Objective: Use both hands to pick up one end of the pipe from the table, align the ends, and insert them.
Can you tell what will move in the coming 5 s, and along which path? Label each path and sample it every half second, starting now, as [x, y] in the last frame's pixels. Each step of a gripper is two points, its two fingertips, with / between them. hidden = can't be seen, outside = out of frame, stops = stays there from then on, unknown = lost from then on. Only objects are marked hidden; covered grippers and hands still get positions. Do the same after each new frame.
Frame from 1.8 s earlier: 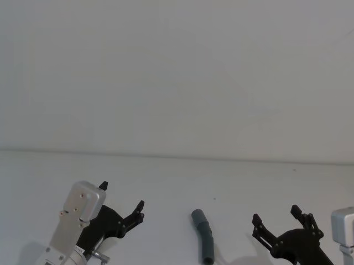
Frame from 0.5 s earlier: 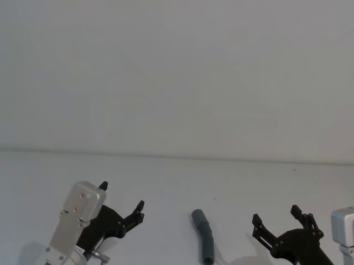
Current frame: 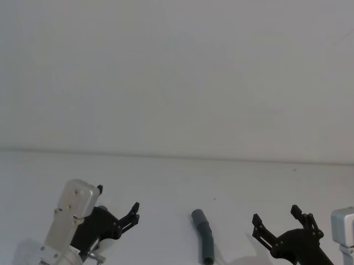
robot's left gripper: [104, 187]/[138, 205] [86, 197]/[122, 210] [70, 203]/[106, 212] [68, 211]/[103, 218] [71, 213]/[105, 221] [76, 215]/[110, 224] [81, 217]/[114, 227] [84, 217]/[116, 227] [84, 217]/[117, 227] [84, 220]/[117, 228] [90, 222]/[111, 227]

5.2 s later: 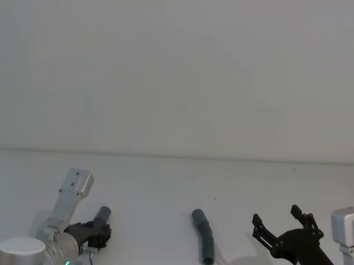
robot's right gripper: [254, 216]/[291, 206] [254, 216]/[291, 206] [253, 216]/[290, 206] [236, 212]/[272, 201] [214, 212]/[248, 200] [208, 212]/[242, 200] [204, 221]/[239, 209] [198, 231]/[233, 220] [193, 240]/[227, 228] [188, 242]/[222, 230] [189, 238]/[222, 228]

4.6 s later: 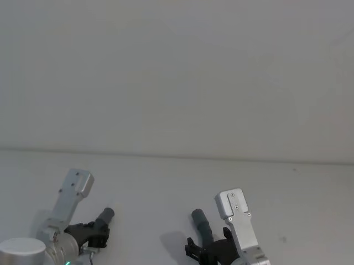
gray corrugated hose with socket: [205, 236] [205, 236] [205, 235] [206, 234] [207, 233] [206, 231] [203, 224] [200, 211] [198, 215] [200, 226] [204, 232]
robot's right gripper: [188, 241]/[222, 229] [189, 238]/[223, 228] [193, 237]/[221, 230] [201, 236]/[214, 233] [204, 236]/[212, 233] [204, 236]/[212, 234] [201, 231]/[209, 228] [197, 215]/[204, 211] [195, 220]/[202, 214] [197, 235]/[203, 228] [202, 238]/[208, 230]

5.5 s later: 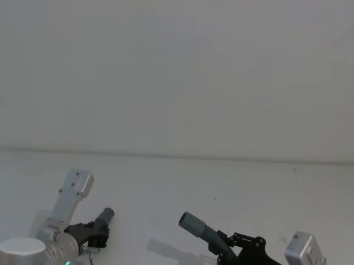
gray hose with white connector: [101, 224] [103, 223] [111, 217] [121, 211] [128, 212] [124, 217] [123, 220] [131, 224] [137, 227] [139, 227] [141, 224]
robot's left gripper: [95, 224]/[105, 227] [96, 224]/[106, 227] [104, 218]/[113, 222] [116, 211]/[124, 217] [125, 210]/[132, 218] [117, 215]/[122, 225] [114, 217]/[118, 228] [122, 220]/[124, 232] [129, 223]/[130, 235] [131, 223]/[132, 235] [132, 220]/[133, 232]

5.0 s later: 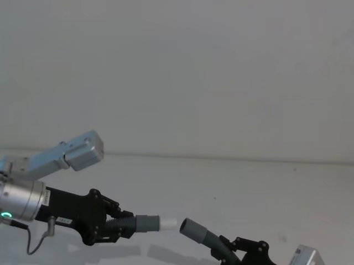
gray hose with white connector: [141, 224] [142, 222] [141, 222] [143, 221] [145, 219] [146, 219] [148, 219] [149, 219] [149, 219] [148, 222] [149, 222]
robot's left gripper: [132, 220]/[133, 232] [134, 218]/[134, 230] [132, 219]/[133, 230] [134, 215]/[134, 226] [136, 214]/[136, 225] [138, 215]/[138, 226] [139, 215]/[139, 226] [140, 214]/[140, 225] [141, 214]/[140, 225] [140, 217]/[139, 228] [140, 218]/[139, 229]

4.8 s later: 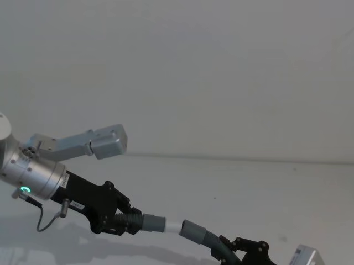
gray hose with white connector: [148, 222] [150, 221] [153, 220] [154, 222] [154, 226] [153, 229] [150, 233] [152, 231] [158, 226] [162, 223] [163, 222]
robot's left gripper: [140, 218]/[139, 229] [142, 217]/[141, 227] [146, 215]/[144, 226] [147, 218]/[145, 229] [148, 219]/[146, 230] [146, 222]/[144, 233] [141, 230]/[138, 241] [143, 229]/[140, 241] [151, 222]/[149, 233] [155, 219]/[153, 231] [156, 219]/[154, 230]

